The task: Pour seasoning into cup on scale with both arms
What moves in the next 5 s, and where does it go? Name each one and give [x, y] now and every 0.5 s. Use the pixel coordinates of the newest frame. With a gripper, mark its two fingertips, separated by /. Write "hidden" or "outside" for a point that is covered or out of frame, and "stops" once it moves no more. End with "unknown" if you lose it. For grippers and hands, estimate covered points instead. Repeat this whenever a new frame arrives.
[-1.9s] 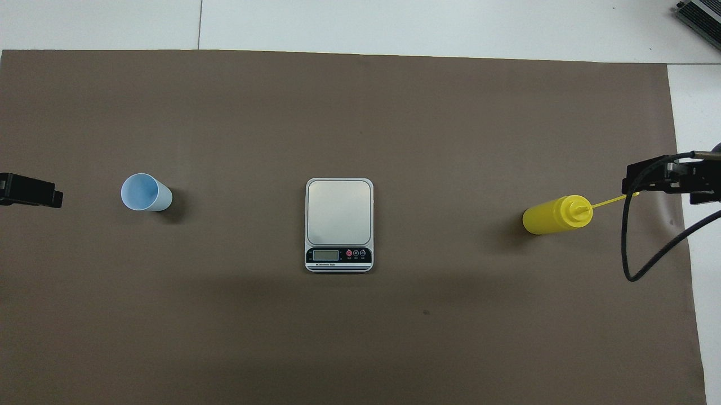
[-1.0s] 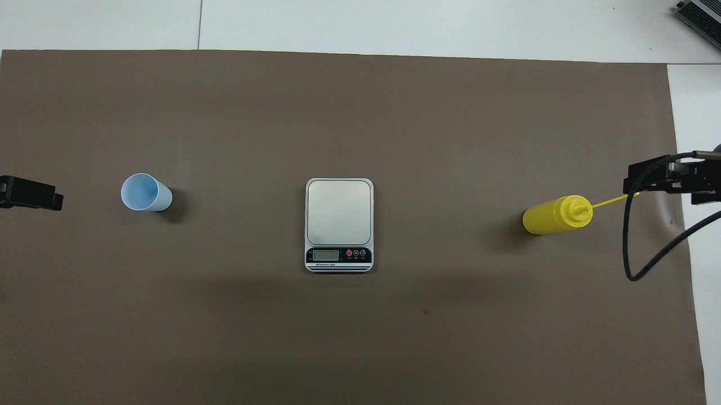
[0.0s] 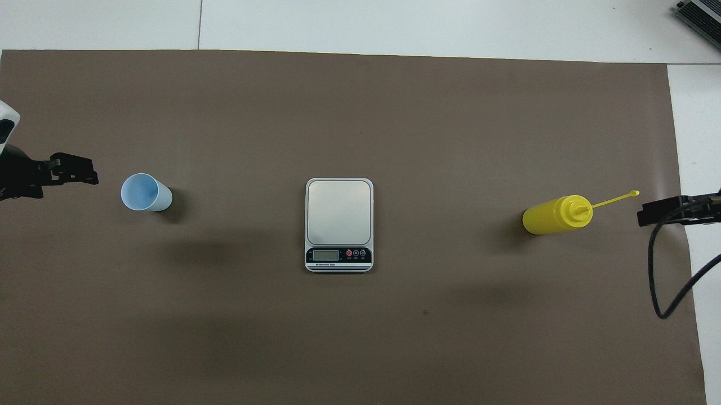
light blue cup: [146, 194] [146, 194] [146, 194] [146, 194] [146, 194] [137, 183] [149, 172] [192, 171] [263, 176] [316, 187] [330, 202]
robot's left gripper: [88, 176]/[35, 189] [114, 182]/[70, 196] [118, 184]/[77, 202] [137, 185]/[98, 204] [133, 191]/[113, 201] [118, 191]/[117, 191] [120, 173]/[119, 173] [168, 173]/[167, 173] [245, 185]/[243, 185] [297, 187]/[296, 187] [316, 208]/[315, 208]
robot's right gripper: [704, 216]/[644, 218] outside/[675, 234] outside/[674, 234] [714, 211]/[672, 238] [700, 218]/[664, 249] stops

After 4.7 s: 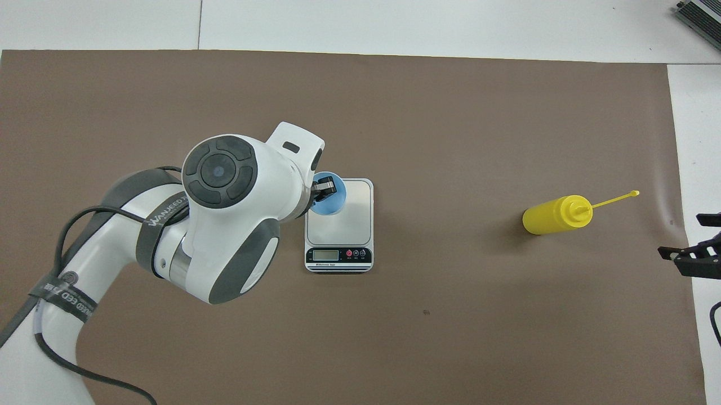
light blue cup: [327, 194] [333, 207] [341, 218] stops
robot's left gripper: [308, 198]/[307, 198] [316, 210]/[315, 211] [326, 223]/[324, 223] [325, 223]/[324, 224] [324, 223]/[323, 223] [335, 213]/[304, 222] [319, 185]/[275, 201] [253, 169]/[203, 185] [143, 183]/[85, 188] [110, 193]/[47, 192] [101, 192]/[37, 192]
robot's right gripper: [700, 219]/[664, 250] [700, 219]/[664, 250] [700, 219]/[664, 250] [700, 220]/[664, 250] [699, 219]/[663, 250] [698, 220]/[662, 251] [692, 225]/[657, 256] [671, 230]/[640, 264] [648, 231]/[621, 266] [616, 223]/[593, 256] [587, 216]/[566, 247]

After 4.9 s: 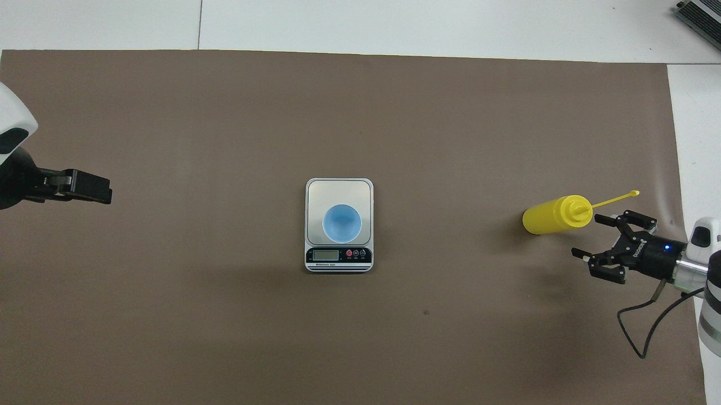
yellow squeeze bottle: [558, 215] [558, 215] [558, 215] [557, 215] [553, 214] [553, 211] [558, 205] [547, 196] [531, 185] [506, 192] [489, 194]
robot's left gripper: [103, 194]/[39, 193] [85, 186]/[18, 186] [70, 203]/[1, 204] [78, 208]/[9, 206] [82, 209]/[14, 207] [64, 208]/outside stops
robot's right gripper: [594, 218]/[572, 249] [571, 211]/[551, 242] [564, 205]/[542, 236] [559, 199]/[536, 230] [550, 200]/[531, 226] [546, 201]/[533, 219] [552, 198]/[542, 216] [539, 184]/[529, 204] [529, 177]/[520, 198] [506, 185]/[498, 208] [497, 179]/[490, 203]

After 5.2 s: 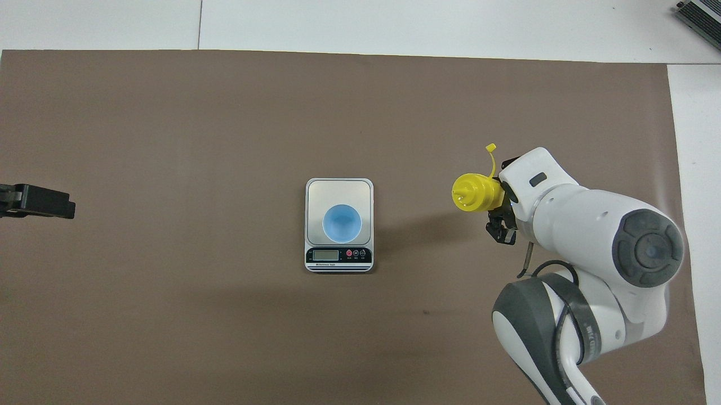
yellow squeeze bottle: [484, 194] [461, 184] [436, 177] [416, 183] [414, 195] [413, 200] [413, 208] [414, 208] [413, 206] [431, 215] [459, 228]
robot's right gripper: [494, 178]/[488, 202] [470, 168]/[466, 192] [442, 159]/[434, 183] [426, 165]/[423, 188] [415, 180]/[417, 201] [416, 182]/[421, 201] [416, 193]/[420, 210] [417, 192]/[422, 210] [417, 190]/[421, 207] [436, 200]/[432, 219] [467, 214]/[457, 235]

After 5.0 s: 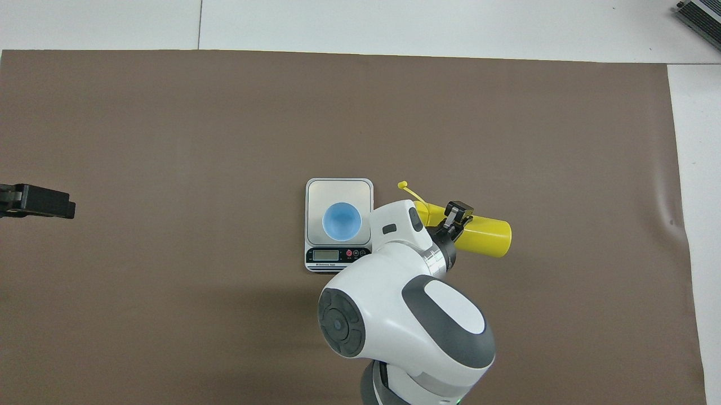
yellow squeeze bottle: [460, 228] [470, 228] [476, 211] [527, 204] [534, 204] [535, 212] [541, 220] [545, 224] stops
robot's right gripper: [467, 214]/[457, 235] [478, 213]/[466, 234] [486, 208]/[473, 228] [529, 199]/[521, 219] [527, 195]/[520, 214] [525, 202]/[518, 222] [536, 214]/[529, 233] [541, 205]/[529, 242] [553, 218]/[542, 255] [590, 230]/[582, 269] [660, 208]/[644, 248]

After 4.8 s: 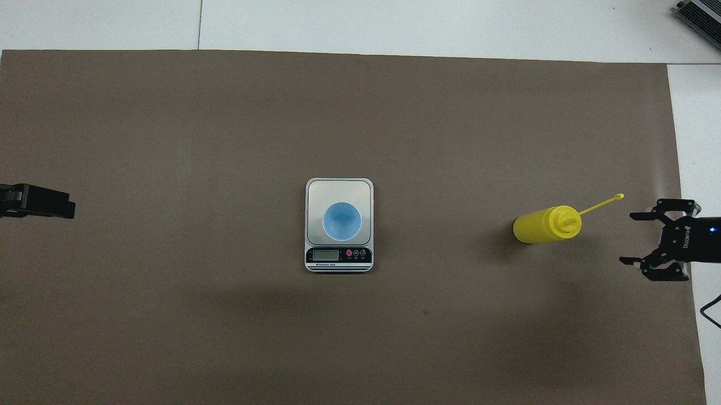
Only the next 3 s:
robot's right gripper: [631, 217]/[621, 258] [665, 210]/[637, 243] [663, 209]/[611, 220] [705, 191]/[635, 193] outside/[656, 218] [687, 225]/[623, 220] [690, 229]/[625, 224]

